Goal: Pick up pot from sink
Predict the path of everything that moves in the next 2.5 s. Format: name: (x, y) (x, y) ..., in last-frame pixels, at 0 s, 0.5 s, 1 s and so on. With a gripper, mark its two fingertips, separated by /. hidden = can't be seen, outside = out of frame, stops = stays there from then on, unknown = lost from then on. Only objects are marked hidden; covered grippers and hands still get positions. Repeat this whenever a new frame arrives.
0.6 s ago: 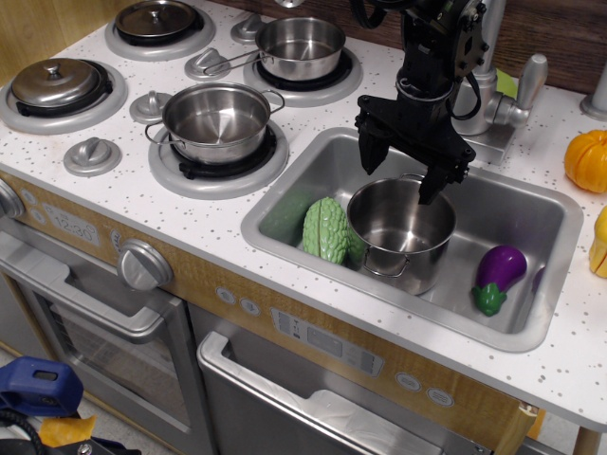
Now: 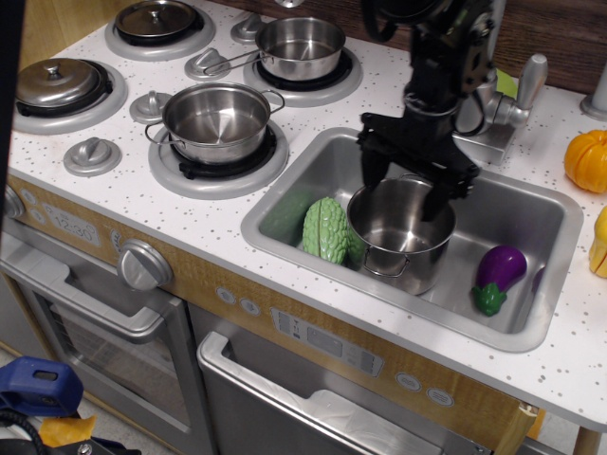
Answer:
black gripper: (370, 191)/(427, 221) (403, 193)/(464, 220) (412, 214)/(474, 239) (418, 240)/(477, 262) (412, 258)/(451, 275) (429, 266)/(439, 274)

